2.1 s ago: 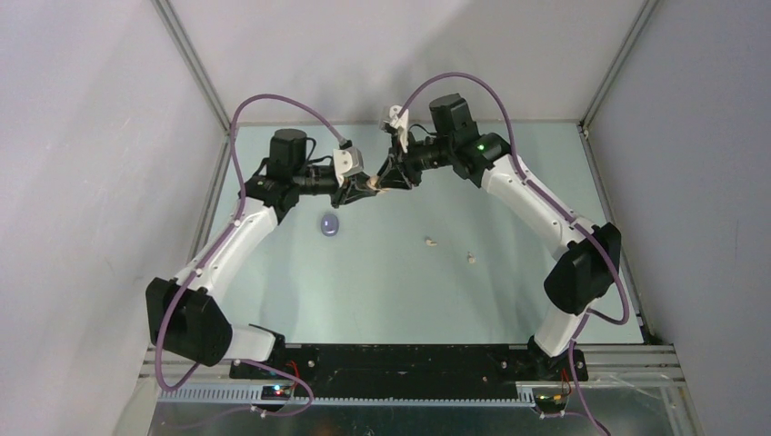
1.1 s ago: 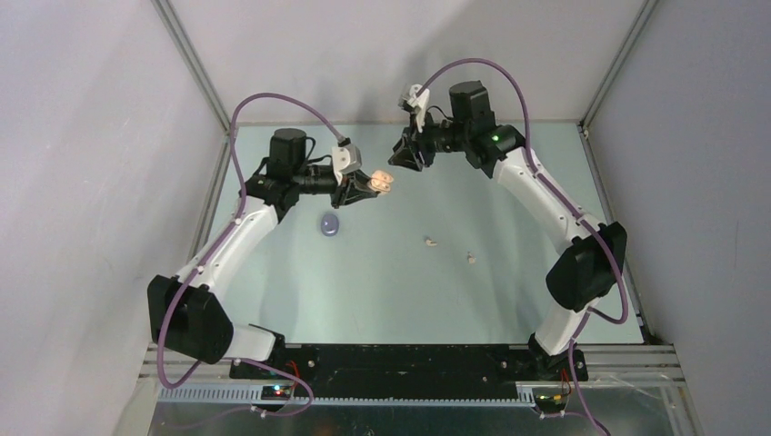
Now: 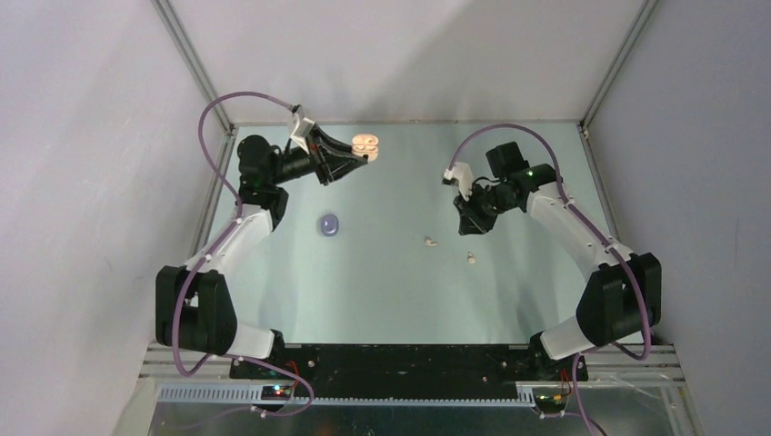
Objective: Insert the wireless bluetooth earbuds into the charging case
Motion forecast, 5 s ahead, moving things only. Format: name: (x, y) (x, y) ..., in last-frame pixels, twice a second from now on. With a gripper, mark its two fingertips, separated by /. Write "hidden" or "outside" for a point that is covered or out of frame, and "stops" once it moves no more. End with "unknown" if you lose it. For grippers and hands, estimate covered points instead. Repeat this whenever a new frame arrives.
cream charging case: (365, 147) (354, 155) (351, 166) (351, 172) (351, 178) (350, 186) (348, 193) stops
robot's left gripper: (364, 153)/(366, 158) (353, 161)/(356, 165) (350, 172)/(353, 177) (348, 180)/(351, 185) (349, 185)/(352, 190) (347, 196)/(350, 201) (345, 200)/(348, 205) stops
robot's right gripper: (460, 232)/(461, 230) (444, 225)/(444, 223) (434, 232)/(434, 229) (426, 239)/(426, 237) (431, 250)/(431, 247) (440, 245)/(438, 238) (435, 252)/(432, 243) (436, 267)/(434, 261) (446, 264)/(444, 258) (434, 247)/(431, 240) (433, 252)/(429, 245)

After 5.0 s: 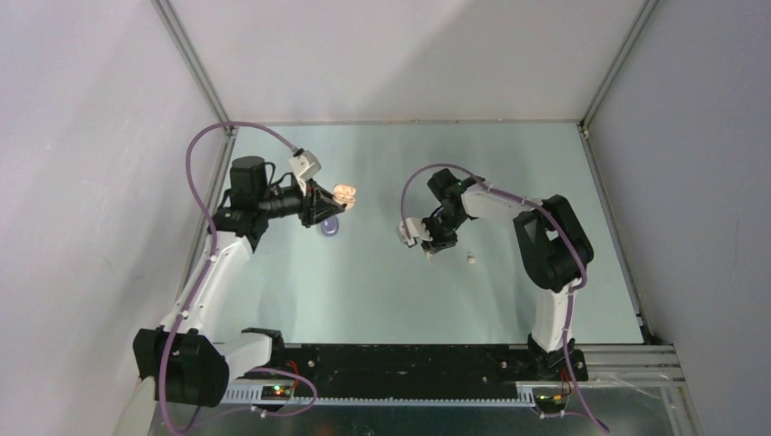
cream charging case: (345, 196) (345, 195) (345, 193) (345, 192) (343, 191) (343, 191) (343, 191) (343, 191) (343, 191) (352, 184) (365, 178)
robot's left gripper: (341, 202)/(344, 207) (341, 200)/(344, 205) (341, 199)/(344, 204) (341, 197)/(344, 202) (340, 197)/(344, 202) (340, 197)/(344, 202) (340, 197)/(343, 202) (340, 197)/(343, 202) (340, 197)/(343, 202) (345, 189)/(348, 194) (374, 185)/(377, 191)
robot's right gripper: (432, 252)/(429, 245) (431, 257)/(427, 250) (431, 260)/(427, 252) (429, 257)/(427, 248) (425, 257)/(423, 249) (427, 258)/(425, 250) (428, 260)/(426, 253) (428, 260)/(425, 253) (427, 258)/(426, 255) (434, 232)/(433, 228) (420, 168)/(421, 163)

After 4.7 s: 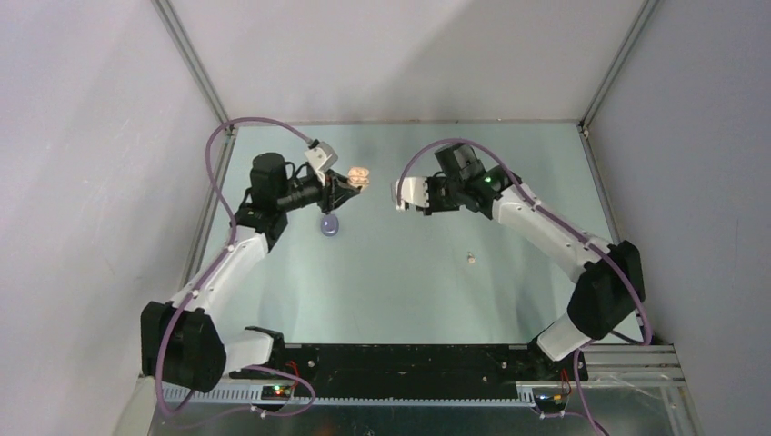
cream charging case: (358, 178) (369, 177) hidden hidden (381, 167) (379, 156) stops
robot's left gripper: (356, 184)/(360, 189) (376, 182)/(380, 188) (384, 173)/(387, 178) (386, 171)/(389, 175) (384, 170)/(387, 174) (379, 160)/(383, 166) (376, 154)/(381, 161) (376, 163)/(380, 169) stops
robot's right gripper: (432, 201)/(432, 196) (418, 170)/(419, 165) (409, 166)/(410, 161) (407, 163)/(408, 157) (418, 153)/(419, 148) (395, 149)/(395, 145) (387, 146)/(386, 143) (392, 150)/(392, 147) (392, 154)/(391, 151) (390, 158)/(388, 155) (392, 170)/(382, 160)

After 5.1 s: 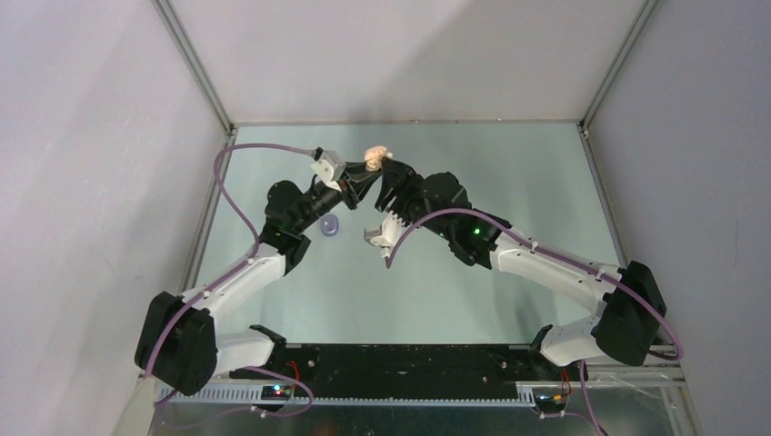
cream charging case: (377, 158) (381, 169) (387, 182) (388, 188) (389, 191) (388, 191) (387, 191) (386, 191) (388, 192) (385, 187) (368, 181)
cream earbud: (388, 155) (390, 168) (394, 183) (394, 190) (393, 194) (392, 194) (390, 193) (390, 194) (392, 196) (389, 191) (373, 185)
robot's left gripper: (376, 165)/(381, 170) (378, 175)/(382, 181) (385, 185)/(387, 192) (386, 192)/(388, 200) (386, 194)/(388, 202) (386, 194)/(388, 201) (386, 194)/(387, 202) (386, 193)/(387, 201) (387, 195)/(388, 202) (385, 191)/(387, 198) (365, 185)/(369, 190)
robot's right gripper: (392, 170)/(382, 160) (422, 177)/(416, 144) (409, 196)/(408, 167) (405, 204)/(404, 178) (402, 201)/(402, 177) (400, 200)/(400, 177) (396, 200)/(396, 179) (392, 198)/(393, 175) (387, 195)/(388, 171) (452, 211)/(459, 192) (480, 242)/(489, 236)

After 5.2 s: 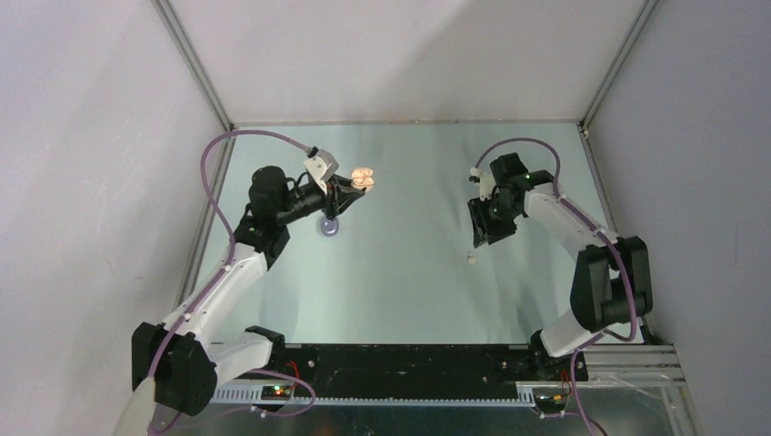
cream charging case: (361, 179) (357, 184) (355, 185) (351, 182) stops
cream earbud: (366, 183) (362, 187) (360, 188) (356, 185) stops
cream earbud: (471, 258) (471, 258) (470, 258) hidden hidden hidden (449, 253) stops
robot's left gripper: (360, 185)/(364, 190) (354, 190)/(358, 194) (353, 192)/(358, 196) (350, 189)/(354, 194) (345, 192)/(350, 196) stops
robot's right gripper: (475, 245)/(488, 242) (465, 261)/(475, 263) (469, 256)/(473, 257) (441, 242)/(443, 240) (454, 255)/(453, 252) (449, 254)/(447, 244) (451, 233)/(457, 225) (451, 248)/(458, 242) (449, 250)/(454, 245) (447, 253)/(450, 249) (448, 253)/(450, 251)

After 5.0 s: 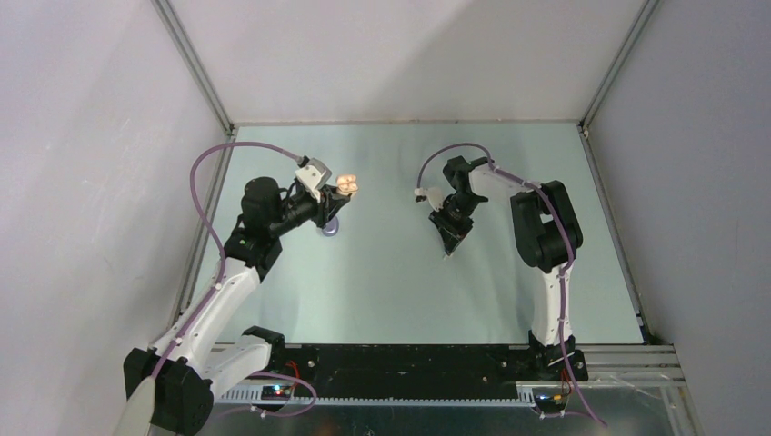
cream charging case: (346, 184) (353, 178) (369, 173) (381, 169) hidden hidden hidden (385, 157) stops
cream earbud: (351, 187) (357, 182) (373, 176) (385, 171) hidden hidden hidden hidden hidden hidden hidden
robot's left gripper: (344, 191)/(349, 196) (349, 189)/(354, 194) (369, 177)/(373, 182) (380, 169)/(385, 174) (383, 167)/(388, 172) stops
robot's right gripper: (448, 253)/(450, 251) (446, 226)/(448, 223) (409, 147)/(411, 143) (395, 142)/(396, 137) (387, 149)/(388, 144) (382, 153)/(382, 148) (383, 151)/(383, 147) (384, 155)/(385, 150) (383, 155)/(384, 150) (386, 154)/(386, 149) (381, 158)/(381, 153)

